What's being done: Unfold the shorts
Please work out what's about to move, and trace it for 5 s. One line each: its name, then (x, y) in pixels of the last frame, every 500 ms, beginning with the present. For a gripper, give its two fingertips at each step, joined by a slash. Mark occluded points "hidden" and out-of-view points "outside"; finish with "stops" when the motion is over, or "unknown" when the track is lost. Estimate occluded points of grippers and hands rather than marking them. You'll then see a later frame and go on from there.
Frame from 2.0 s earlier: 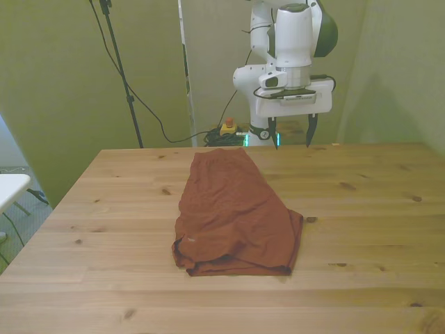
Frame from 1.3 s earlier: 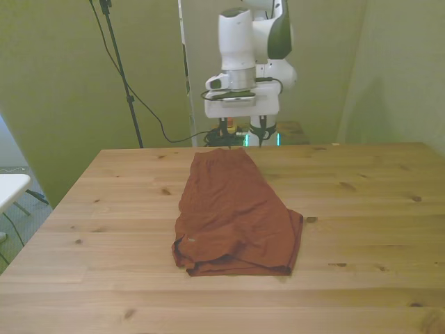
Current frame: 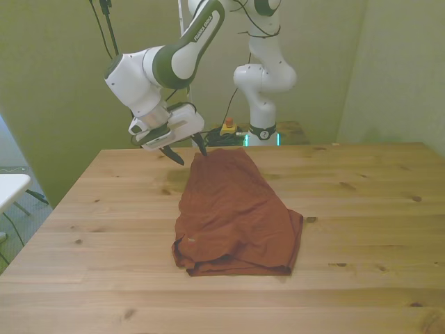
rust-brown shorts: (234, 219) (234, 219) (235, 218) (236, 217) (236, 217) (236, 216) (238, 218) (240, 219) (245, 217) (247, 216) (249, 216)
gripper: (184, 163)/(206, 155) (197, 163)/(219, 154) (202, 157)/(223, 148) (208, 156)/(218, 151) (210, 154)/(213, 153) (230, 142)/(230, 142) (259, 146)/(259, 146) (277, 151)/(277, 151) (292, 148)/(292, 148) (304, 151)/(304, 151) (302, 152)/(305, 152)

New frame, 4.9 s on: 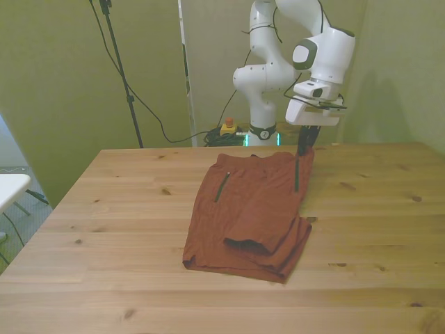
gripper: (303, 152)/(304, 152) (287, 145)/(299, 145) (243, 145)/(272, 146) (203, 189)/(233, 194) (218, 220)/(251, 219) (236, 233)/(270, 231) (233, 232)/(260, 231) (240, 233)/(252, 233) (245, 234)/(246, 234) (253, 224)/(253, 224) (301, 221)/(301, 221)

